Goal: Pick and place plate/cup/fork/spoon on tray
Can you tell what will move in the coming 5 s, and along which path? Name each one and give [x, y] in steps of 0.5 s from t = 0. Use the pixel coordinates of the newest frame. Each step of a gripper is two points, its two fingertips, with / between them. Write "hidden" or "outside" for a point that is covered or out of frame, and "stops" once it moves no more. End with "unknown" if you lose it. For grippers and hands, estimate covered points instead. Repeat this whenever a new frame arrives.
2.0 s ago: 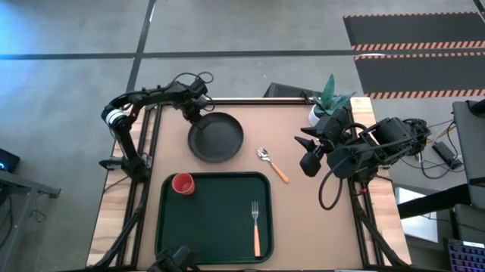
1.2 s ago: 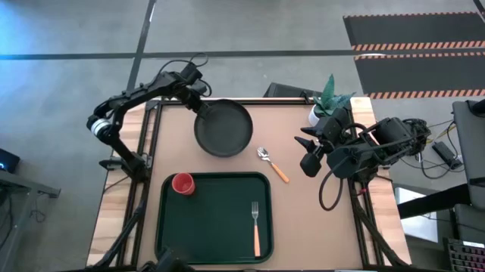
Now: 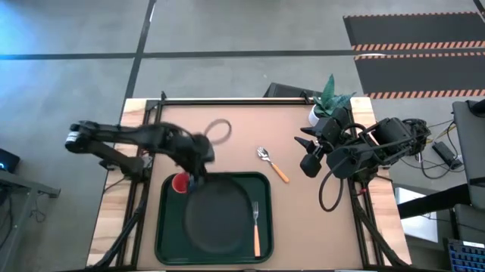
black round plate: [217, 215] [211, 234] [211, 235] [208, 230] [211, 224] [211, 226] [213, 227] stops
robot's left gripper: [208, 178]/[208, 178] [209, 198]/[209, 198] [208, 203]/[208, 203] [209, 196]/[209, 196] [208, 193]/[208, 193] [208, 194]/[208, 194] [208, 193]/[208, 195] [215, 187]/[215, 189] [213, 190]/[214, 192] stops

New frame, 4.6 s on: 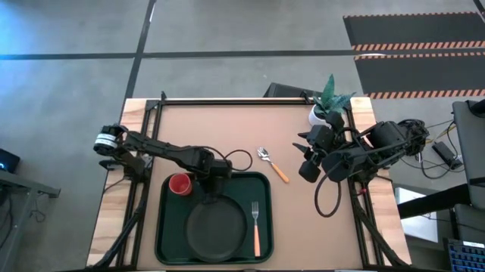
robot's left gripper: [213, 189]/[213, 192] [211, 191]/[211, 194] [217, 191]/[218, 195] [210, 194]/[210, 200] [208, 192]/[208, 199] [207, 197]/[207, 197] [203, 201]/[203, 201] [204, 196]/[204, 196] [210, 191]/[210, 195] [225, 171]/[225, 175] [194, 160]/[195, 164]
robot's right gripper: [295, 143]/[298, 136] [295, 143]/[298, 136] [294, 144]/[298, 137] [293, 146]/[297, 139] [293, 146]/[297, 138] [293, 145]/[297, 138] [293, 145]/[297, 138] [293, 145]/[297, 138] [293, 145]/[297, 138] [293, 156]/[297, 150] [282, 163]/[286, 159]

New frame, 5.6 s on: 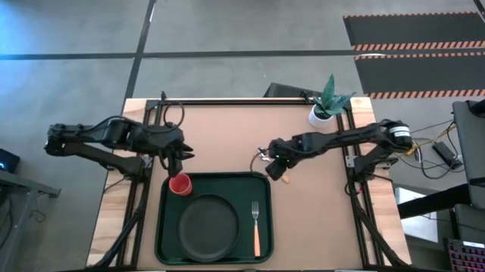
spoon with orange handle: [274, 165] [273, 165] [273, 165] [275, 160] [273, 167] [258, 195] [240, 218] [246, 230] stops
robot's left gripper: [192, 149]/[193, 153] [191, 149]/[192, 153] [191, 149]/[192, 153] [191, 149]/[191, 153] [190, 150]/[191, 153] [186, 149]/[187, 153] [181, 148]/[182, 153] stops
robot's right gripper: [275, 167]/[279, 163] [271, 169]/[275, 164] [271, 169]/[275, 164] [274, 166]/[275, 165] [278, 164]/[278, 163] [251, 200]/[252, 199] [242, 221]/[243, 220] [245, 233]/[246, 233] [248, 234]/[249, 234] [246, 228]/[247, 228] [245, 229]/[246, 229]

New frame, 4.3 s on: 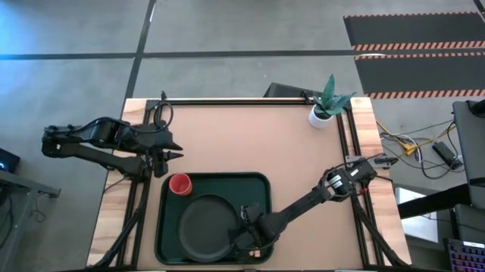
black round plate: [208, 228] [208, 228] [207, 228] [207, 228] [207, 228] [207, 228] [210, 226] [226, 212] [236, 200] [244, 190] [243, 190]
spoon with orange handle: [248, 230] [246, 227] [246, 227] [246, 227] [246, 227] [246, 227] [248, 224] [261, 204] [270, 191] [278, 181] [277, 180]
dark green tray: [214, 218] [214, 218] [214, 218] [214, 218] [214, 218] [214, 218] [217, 216] [230, 202] [240, 191] [249, 182] [248, 182]
red cup: [180, 184] [180, 184] [180, 184] [180, 184] [180, 184] [180, 184] [182, 182] [190, 175] [201, 165] [209, 157] [208, 157]
fork with orange handle: [256, 229] [256, 229] [256, 229] [256, 229] [256, 229] [256, 229] [259, 225] [271, 203] [281, 190] [289, 180] [288, 180]
robot's left gripper: [181, 148]/[182, 153] [181, 148]/[182, 153] [181, 148]/[182, 153] [181, 148]/[182, 153] [181, 148]/[182, 153] [181, 148]/[182, 153] [182, 149]/[182, 153] [181, 149]/[182, 153] [177, 151]/[178, 155] [194, 165]/[196, 168] [197, 168]/[199, 171]
robot's right gripper: [248, 230]/[249, 230] [245, 229]/[246, 229] [243, 229]/[248, 229] [261, 208]/[265, 207] [260, 179]/[264, 177] [252, 182]/[252, 182] [257, 177]/[257, 177] [264, 158]/[264, 158] [276, 143]/[276, 143] [275, 116]/[275, 116] [299, 108]/[299, 108]

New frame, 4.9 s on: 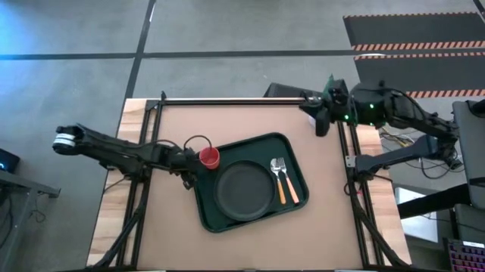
black round plate: [244, 190] [239, 190] [233, 187] [228, 185] [228, 185] [228, 185] [228, 185] [240, 183] [242, 182] stops
spoon with orange handle: [278, 181] [274, 180] [269, 180] [264, 180] [264, 180] [264, 180] [264, 180] [277, 178] [279, 178] [282, 178] [283, 178]
dark green tray: [249, 182] [244, 181] [239, 179] [234, 177] [234, 177] [234, 177] [234, 177] [249, 175] [250, 174] [254, 174] [255, 173]
red cup: [209, 157] [203, 157] [200, 151] [198, 146] [198, 146] [198, 146] [198, 146] [213, 143] [215, 142] [218, 141] [220, 140]
fork with orange handle: [289, 180] [283, 179] [278, 179] [273, 179] [273, 179] [273, 179] [273, 179] [286, 178] [287, 178] [290, 178] [291, 178]
robot's left gripper: [193, 169]/[195, 172] [194, 167]/[196, 170] [186, 153]/[188, 155] [168, 154]/[171, 157] [174, 171]/[174, 171] [175, 179]/[175, 179] [179, 177]/[179, 177] [194, 170]/[194, 170] [195, 167]/[195, 167] [200, 162]/[200, 162] [200, 160]/[200, 160]
robot's right gripper: [297, 107]/[297, 107] [291, 114]/[291, 114] [290, 114]/[290, 114] [290, 114]/[290, 114] [290, 114]/[290, 114] [290, 114]/[290, 114] [290, 114]/[290, 114] [290, 114]/[290, 114] [290, 116]/[290, 116] [291, 122]/[291, 122] [313, 155]/[313, 155]

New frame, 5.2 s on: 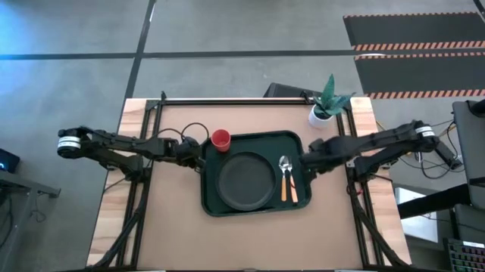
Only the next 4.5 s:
black round plate: [246, 181] [246, 181] [246, 181] [240, 180] [238, 182] [239, 184] [239, 185] [237, 184] stops
spoon with orange handle: [283, 178] [283, 178] [283, 178] [278, 181] [275, 184] [277, 185] [277, 184] [276, 184] [274, 184] [272, 186]
dark green tray: [255, 173] [255, 173] [255, 173] [249, 174] [247, 176] [248, 177] [248, 177] [247, 176] stops
fork with orange handle: [292, 178] [292, 178] [292, 178] [285, 182] [283, 186] [285, 186] [285, 185] [283, 185] [282, 186] [280, 188]
robot's left gripper: [200, 160]/[200, 160] [200, 162]/[200, 162] [200, 162]/[200, 162] [198, 160]/[198, 160] [196, 161]/[196, 161] [198, 167]/[198, 167] [195, 167]/[195, 167] [190, 160]/[190, 160] [186, 165]/[186, 165] [186, 164]/[186, 164]
robot's right gripper: [320, 166]/[320, 166] [318, 178]/[318, 178] [309, 180]/[309, 180] [302, 183]/[302, 183] [299, 188]/[299, 188] [302, 186]/[302, 186] [302, 185]/[302, 185] [305, 180]/[305, 179] [299, 185]/[299, 185] [298, 187]/[298, 187]

